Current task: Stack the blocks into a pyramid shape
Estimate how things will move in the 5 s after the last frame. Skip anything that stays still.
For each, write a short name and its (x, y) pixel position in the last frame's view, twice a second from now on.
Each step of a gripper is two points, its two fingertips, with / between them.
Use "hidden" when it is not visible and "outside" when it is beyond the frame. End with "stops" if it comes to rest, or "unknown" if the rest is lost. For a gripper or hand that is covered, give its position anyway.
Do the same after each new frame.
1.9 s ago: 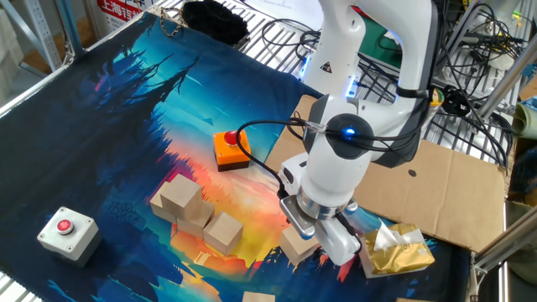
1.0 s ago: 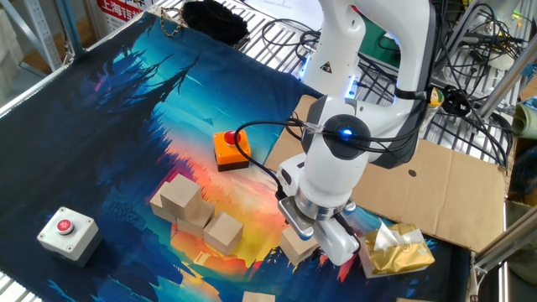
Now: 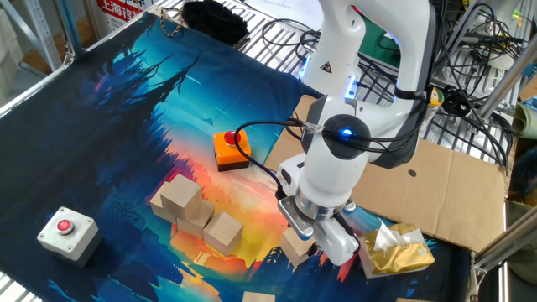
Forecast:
wooden cube block: (299, 246) (300, 241) (300, 236) (301, 232) (295, 226) (284, 217) (271, 213) (253, 209) (228, 204) (210, 200) (209, 200)
gripper: (290, 225)/(313, 256) (290, 225)/(313, 256) (295, 228)/(309, 249) (298, 216)/(312, 238) (294, 211)/(306, 234) (282, 199)/(289, 224) (271, 195)/(271, 220) (250, 190)/(245, 214) (230, 185)/(218, 206) (216, 184)/(200, 202) (215, 184)/(199, 203)

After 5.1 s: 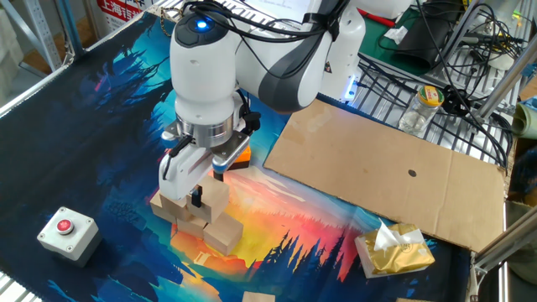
gripper: (217, 184)/(200, 203) (219, 187)/(203, 206) (219, 191)/(203, 210) (221, 191)/(206, 210) (220, 193)/(206, 213) (219, 195)/(205, 214) (218, 195)/(205, 214) (219, 194)/(205, 214) (219, 194)/(206, 214) (219, 194)/(206, 214) (222, 189)/(202, 218)

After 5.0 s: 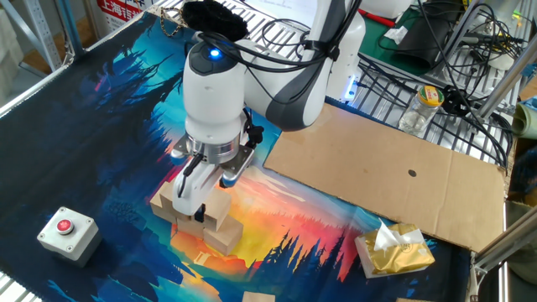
gripper: (222, 189)/(202, 218) (228, 178)/(213, 210) (242, 173)/(236, 207) (266, 177)/(268, 213) (284, 194)/(287, 233) (281, 226)/(284, 268) (272, 248)/(272, 292) (271, 251)/(270, 295) (269, 251)/(271, 296) (271, 254)/(272, 299) (266, 268)/outside

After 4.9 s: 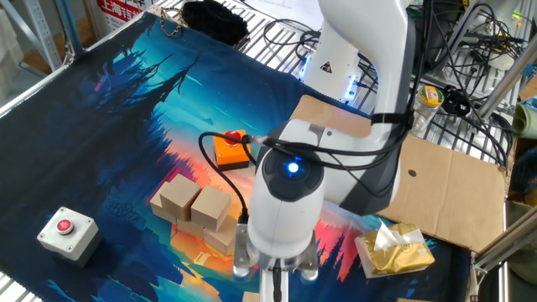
gripper: (267, 267)/outside (265, 271)/outside (262, 283)/outside (262, 288)/outside (260, 290)/outside stops

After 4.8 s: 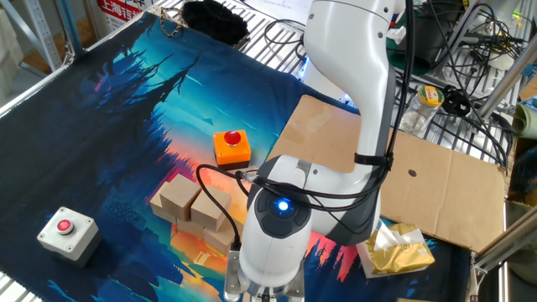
wooden cube block: (258, 300) (258, 300) (257, 296) (254, 282) (250, 271) (242, 252) (235, 240) (233, 237) (228, 232) (211, 215) (202, 206)
gripper: (257, 289)/outside (256, 297)/outside (255, 285)/outside (252, 268)/(259, 297) (247, 256)/(258, 283) (238, 239)/(255, 263) (226, 224)/(248, 245) (226, 223)/(247, 244) (219, 215)/(240, 235) (201, 199)/(223, 218) (196, 188)/(219, 203)

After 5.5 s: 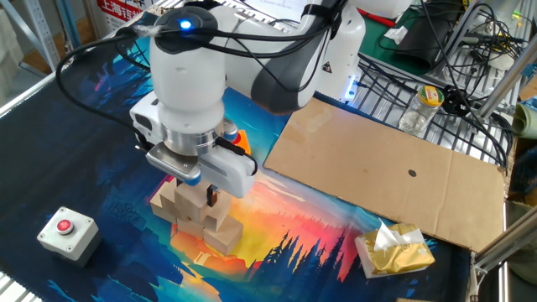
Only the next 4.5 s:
wooden cube block: (196, 200) (196, 200) (196, 200) (194, 194) (194, 189) stops
gripper: (185, 189)/(209, 202) (186, 189)/(210, 202) (187, 188)/(209, 203) (184, 179)/(207, 192) stops

